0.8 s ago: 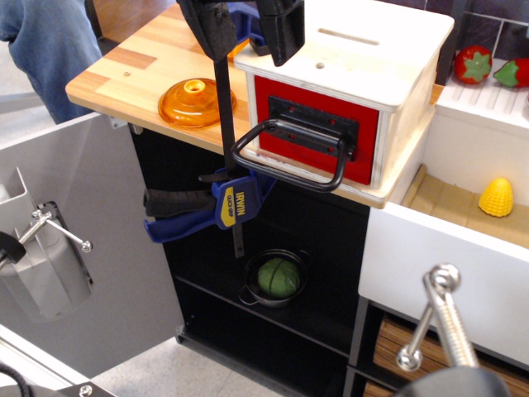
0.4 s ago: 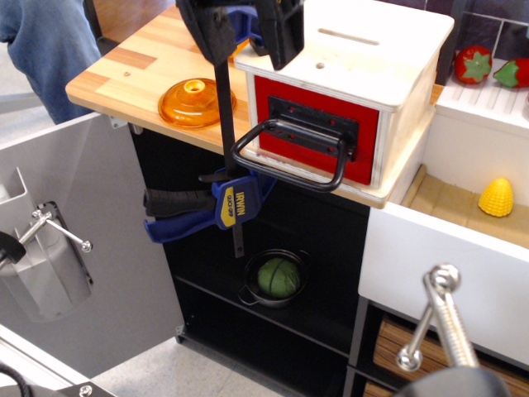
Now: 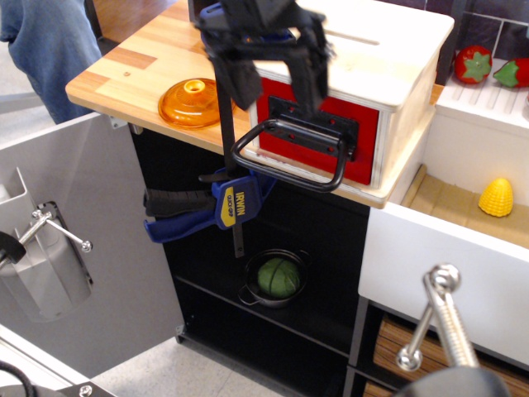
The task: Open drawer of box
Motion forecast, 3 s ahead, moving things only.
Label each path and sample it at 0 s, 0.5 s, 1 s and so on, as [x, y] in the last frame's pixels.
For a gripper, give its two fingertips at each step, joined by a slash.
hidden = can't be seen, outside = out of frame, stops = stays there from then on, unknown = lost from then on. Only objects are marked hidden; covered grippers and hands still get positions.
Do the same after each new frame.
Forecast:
red-fronted wooden drawer with black handle: [309, 135] [309, 135] [309, 135] [309, 135] [298, 152] [284, 169] [278, 176]
black robot gripper: [246, 108]/[309, 116] [251, 127]/[312, 138] [257, 146]/[315, 159] [263, 165]/[318, 181] [246, 193]/[302, 211] [203, 230]/[261, 254] [188, 244]/[247, 270]

